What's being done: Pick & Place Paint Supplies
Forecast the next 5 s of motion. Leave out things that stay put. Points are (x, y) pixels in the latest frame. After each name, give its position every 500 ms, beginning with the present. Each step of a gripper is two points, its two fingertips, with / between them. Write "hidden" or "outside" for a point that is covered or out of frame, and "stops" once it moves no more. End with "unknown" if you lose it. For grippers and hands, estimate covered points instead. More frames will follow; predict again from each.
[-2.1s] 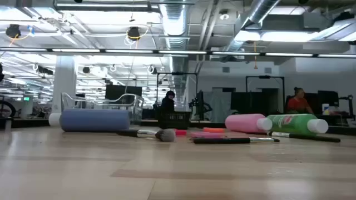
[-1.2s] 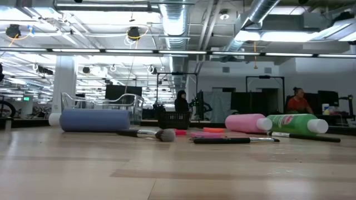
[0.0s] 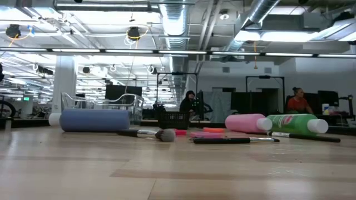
robot's left gripper: outside outside outside outside outside outside outside (142, 23)/(138, 9) (125, 36)/(117, 23) (120, 55)/(111, 44) (122, 56)/(115, 46)
robot's right gripper: outside outside outside outside outside outside (250, 26)/(251, 34) (210, 50)/(214, 56) (186, 54)/(191, 58) (187, 64)/(194, 68) (185, 67)/(192, 71)

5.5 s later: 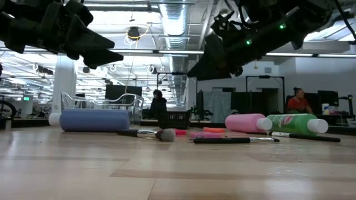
robot's left gripper: (123, 58)/(115, 47) (132, 66)/(125, 56) (135, 63)/(129, 53) (135, 65)/(130, 56) (133, 75)/(130, 69) (134, 81)/(133, 77) (131, 87)/(130, 85) stops
robot's right gripper: (188, 77)/(198, 80) (206, 70)/(213, 76) (206, 79)/(215, 84) (209, 89)/(218, 92) (211, 98)/(220, 101) (208, 105)/(217, 106) (206, 107)/(215, 107) (212, 110)/(220, 108) (228, 112)/(236, 112) (235, 117)/(244, 117) (237, 138)/(245, 135)

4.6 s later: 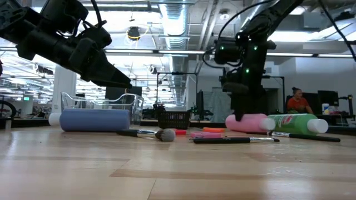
pink paint bottle: (249, 123) (248, 123) (234, 116) (198, 84) (169, 43) (166, 35) (166, 32) (150, 26) (122, 12) (112, 5) (108, 2)
robot's left gripper: (131, 87)/(130, 83) (131, 87)/(130, 83) (131, 87)/(130, 83) (137, 72)/(134, 64) (145, 34)/(139, 18) (158, 24)/(152, 6) (167, 21)/(165, 9) (157, 14)/(155, 7) (118, 0)/outside outside outside
robot's right gripper: (238, 123)/(247, 122) (235, 134)/(241, 131) (219, 122)/(223, 121) (168, 76)/(173, 78) (152, 38)/(156, 44) (148, 25)/(152, 31) (147, 19)/(151, 27) (145, 13)/(149, 24) (140, 18)/(144, 29) (135, 32)/(138, 45) (124, 18)/(127, 32)

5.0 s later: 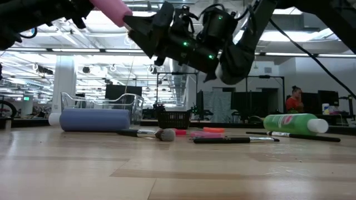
pink paint bottle: (108, 2) (111, 11) (110, 12) (110, 17) (117, 23) (125, 28) (123, 28) (121, 20) (118, 11) (113, 2) (110, 1)
robot's left gripper: outside outside outside (111, 9)/(108, 1) (113, 16)/(110, 9) (120, 34)/(116, 27) (118, 33)/(113, 25) (119, 35)/(116, 28) (109, 9)/(105, 2) outside outside
robot's right gripper: (124, 18)/(127, 32) (123, 27)/(127, 38) (121, 31)/(123, 36) (113, 46)/(116, 50) (137, 48)/(139, 52) (151, 47)/(153, 52) (149, 44)/(151, 48) (145, 33)/(153, 45) outside/(142, 5) outside (128, 6)/(132, 23)

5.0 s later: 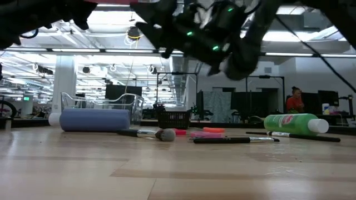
pink paint bottle: (110, 1) (111, 2) (110, 1) (114, 19) (118, 38) (121, 56) (132, 50) (139, 54) (142, 58) (149, 60) (160, 65)
robot's left gripper: outside outside (114, 2)/outside (115, 11)/outside (102, 32)/(87, 21) (102, 45)/(88, 34) (118, 59)/(111, 49) (142, 62)/(138, 53) (150, 65)/(149, 62) (152, 67)/(152, 65) (164, 73)/(165, 71)
robot's right gripper: (128, 6)/(132, 23) outside/(122, 4) outside outside (97, 9)/(99, 17) (125, 46)/(127, 52) (135, 43)/(137, 48) (136, 44)/(137, 49) (146, 58)/(147, 62) (160, 71)/(162, 79) (169, 72)/(173, 75)

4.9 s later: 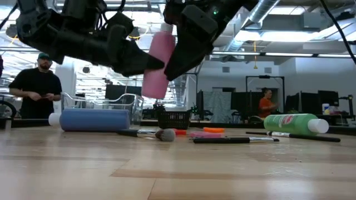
pink paint bottle: (159, 62) (155, 70) (152, 71) (153, 70) (158, 71) (169, 78) (169, 92) (165, 98) (162, 99) stops
robot's left gripper: (164, 68)/(164, 65) (159, 78)/(159, 76) (157, 75)/(157, 73) (157, 77)/(157, 74) (160, 74)/(163, 71) (172, 84)/(175, 81) (172, 98)/(176, 97) (165, 100)/(170, 99) (163, 105)/(169, 103) (161, 107)/(168, 105) (162, 108)/(170, 107)
robot's right gripper: (166, 74)/(169, 79) outside/(141, 4) outside outside/(214, 0) (237, 5)/(226, 20) (236, 5)/(226, 21) (236, 7)/(226, 22) (236, 6)/(226, 22) (236, 7)/(226, 23) stops

